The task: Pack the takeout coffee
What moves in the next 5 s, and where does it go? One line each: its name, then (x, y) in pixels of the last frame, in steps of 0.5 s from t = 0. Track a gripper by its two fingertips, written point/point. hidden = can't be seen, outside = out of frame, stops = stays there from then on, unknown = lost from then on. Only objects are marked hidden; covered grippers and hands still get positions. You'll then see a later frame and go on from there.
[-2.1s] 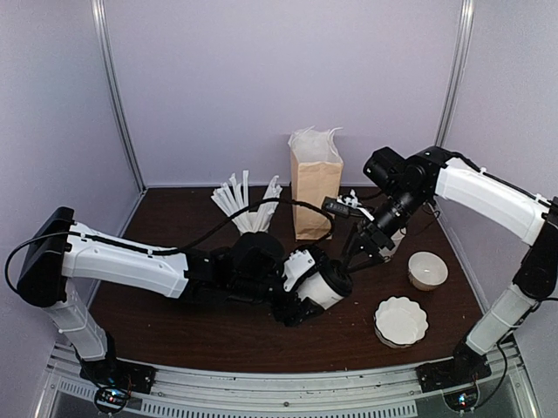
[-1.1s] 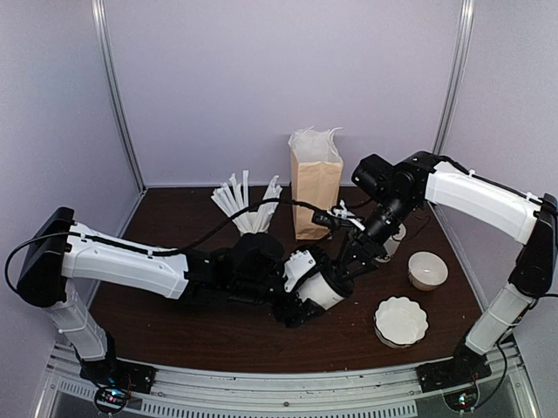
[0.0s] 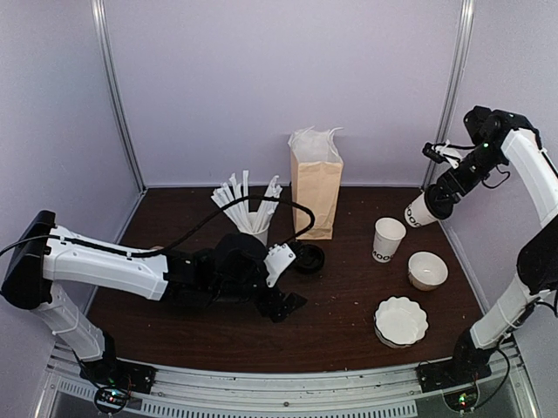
white coffee cup with black lid: (428, 206) (445, 233) (456, 253) stops
brown paper bag with white handles: (316, 185) (316, 185) (316, 185) (316, 185) (316, 185) (316, 183) (319, 180) (323, 183) (323, 183) (324, 183) (333, 167)
robot's left gripper: (284, 274)/(305, 301) (286, 276)/(307, 303) (287, 277)/(307, 304) (289, 261)/(311, 289) (263, 232)/(291, 257) (247, 235)/(277, 255) (251, 247)/(280, 266) (253, 251)/(281, 269) (254, 251)/(282, 269) (254, 252)/(282, 270) (245, 248)/(274, 266)
robot's right gripper: (433, 203)/(446, 192) (468, 228)/(480, 216) (453, 244)/(465, 236) (446, 245)/(463, 235) (411, 206)/(425, 186) (331, 167)/(347, 149) (327, 145)/(343, 138) (323, 143)/(342, 137) (334, 143)/(349, 139) (343, 149)/(344, 148) (353, 129)/(353, 129)

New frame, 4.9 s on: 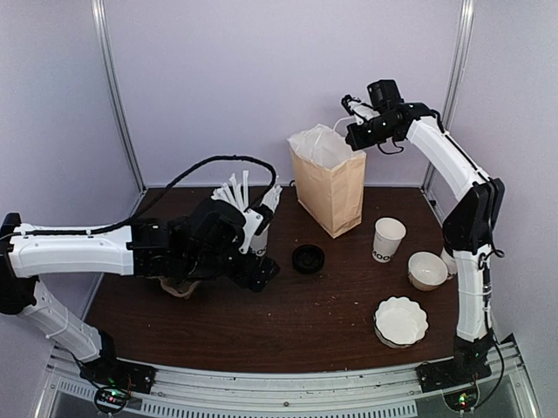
brown paper bag with white handles: (329, 179) (350, 120) (331, 236) (295, 280) (291, 282) (290, 279) (289, 276) stops
robot's left gripper: (249, 251)/(278, 269) (210, 210)/(241, 229) (144, 201)/(175, 214) (148, 241)/(174, 250) (152, 266)/(172, 272) (182, 283)/(188, 285) (197, 265)/(205, 267) (174, 234)/(190, 242) (167, 257)/(179, 271) (172, 260)/(180, 270) (176, 263)/(182, 271)
robot's right gripper: (349, 141)/(349, 141) (378, 91)/(378, 91) (357, 173)/(357, 173) (308, 228)/(308, 228) (305, 238)/(302, 231) (305, 238)/(301, 224) (304, 237)/(300, 223) (307, 237)/(303, 223) (311, 238)/(305, 217) (313, 239)/(306, 218) (315, 241)/(307, 220)

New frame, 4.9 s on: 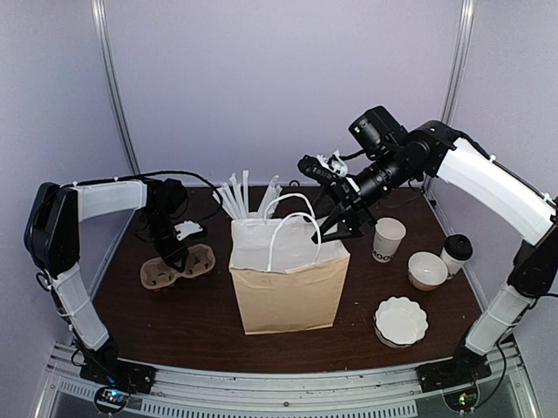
cardboard cup carrier: (178, 267) (176, 267) (174, 266) (174, 268) (173, 268) (173, 268) (173, 268) (172, 264) (171, 221) (189, 152) (251, 149)
robot's left gripper: (176, 262)/(182, 270) (175, 266)/(181, 274) (169, 261)/(177, 273) (170, 266)/(176, 275) (168, 241)/(176, 249) (172, 262)/(179, 271) (170, 266)/(177, 274) (169, 267)/(174, 273) (167, 222)/(173, 228) (180, 153)/(184, 159) (244, 154)/(246, 158)
robot's right gripper: (315, 240)/(307, 220) (315, 241)/(307, 220) (316, 242)/(307, 221) (316, 242)/(307, 222) (317, 243)/(308, 222) (317, 244)/(308, 223) (318, 245)/(309, 224) (318, 245)/(309, 224) (329, 232)/(318, 205) (340, 244)/(328, 216) (322, 270)/(311, 239)

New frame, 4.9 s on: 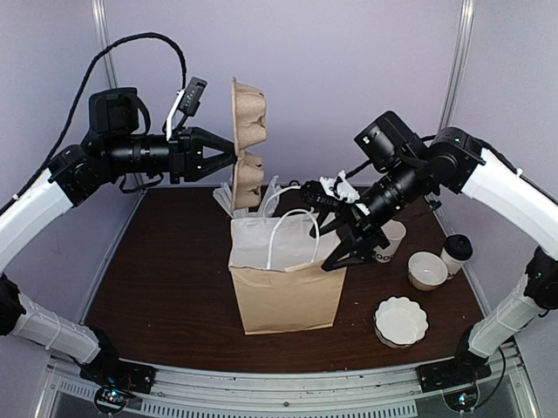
brown paper bag with white handles: (289, 274) (288, 275) (288, 275) (283, 274) (277, 273) (270, 274) (271, 276) stops
cardboard cup carrier: (248, 146) (274, 167) (287, 200) (282, 228) (275, 248) (271, 263) hidden hidden hidden hidden hidden
robot's left gripper: (239, 151)/(241, 156) (273, 174)/(274, 178) (281, 203)/(282, 208) (274, 243)/(277, 250) (267, 254)/(271, 263) (257, 267)/(260, 276) (270, 287)/(273, 295) (269, 294)/(274, 308) (272, 268)/(280, 290) (280, 219)/(290, 243) (269, 206)/(276, 237)
robot's right gripper: (324, 269)/(312, 237) (313, 283)/(308, 273) (315, 291)/(310, 282) (326, 298)/(312, 270) (371, 247)/(359, 215) (363, 249)/(352, 220) (359, 252)/(347, 224) (358, 253)/(346, 224) (328, 274)/(317, 246) (342, 279)/(326, 248) (327, 277)/(315, 246)

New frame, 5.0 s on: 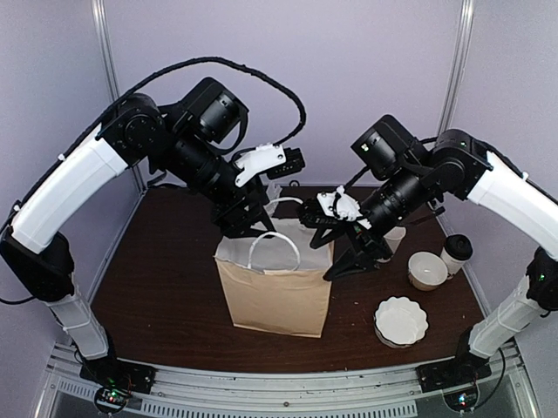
brown paper bag with white handles: (276, 275) (276, 275) (276, 274) (276, 274) (285, 307) (294, 323) (280, 273) (279, 268) (277, 263) stops
cardboard cup carrier: hidden hidden hidden (274, 288) (282, 302) (284, 307) (275, 283) hidden hidden hidden hidden
robot's left gripper: (267, 205)/(274, 236) (268, 208)/(274, 226) (273, 230)/(273, 230) (271, 246)/(271, 246) (287, 290)/(287, 290) (276, 303)/(276, 303) (265, 253)/(265, 253) (262, 235)/(268, 246) (260, 220)/(272, 244) (258, 209)/(272, 235) (256, 207)/(271, 234)
robot's right gripper: (326, 278)/(313, 247) (333, 278)/(319, 246) (369, 234)/(365, 207) (372, 225)/(374, 202) (371, 224)/(374, 202) (374, 227)/(377, 205) (419, 218)/(430, 200) (450, 240)/(466, 227) (453, 247)/(470, 236) (454, 247)/(470, 237) (454, 249)/(467, 241)

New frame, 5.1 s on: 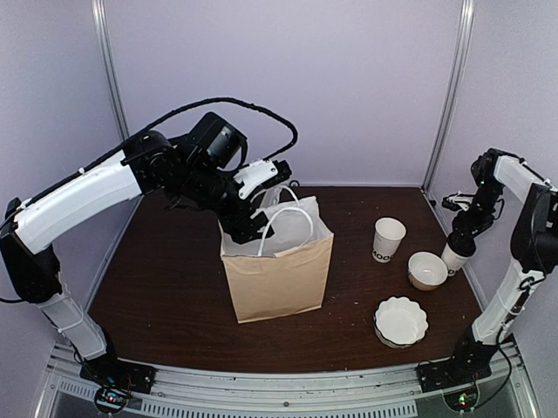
white coffee cup with black lid: (457, 253) (454, 207) (396, 176) (343, 194) (323, 214) (323, 221) (323, 228) (321, 236) (312, 246) (312, 250) (312, 254)
brown paper bag with white handles: (276, 261) (276, 260) (276, 259) (276, 249) (280, 251) (281, 253) (281, 255) (283, 259) (289, 268) stops
robot's left gripper: (256, 207)/(271, 235) (249, 182)/(268, 215) (235, 190)/(249, 213) (250, 214)/(250, 214) (253, 216)/(253, 216) (253, 220)/(253, 220) (250, 218)/(250, 218) (257, 223)/(257, 223) (262, 231)/(262, 231) (260, 237)/(260, 237) (256, 218)/(266, 241)
robot's right gripper: (456, 245)/(470, 238) (461, 207)/(476, 194) (421, 183)/(430, 162) (374, 193)/(373, 165) (350, 213)/(348, 180) (371, 194)/(371, 159) (367, 215)/(364, 178) (343, 241)/(337, 205) (330, 254)/(320, 218) (346, 235)/(341, 199) (332, 258)/(322, 223)

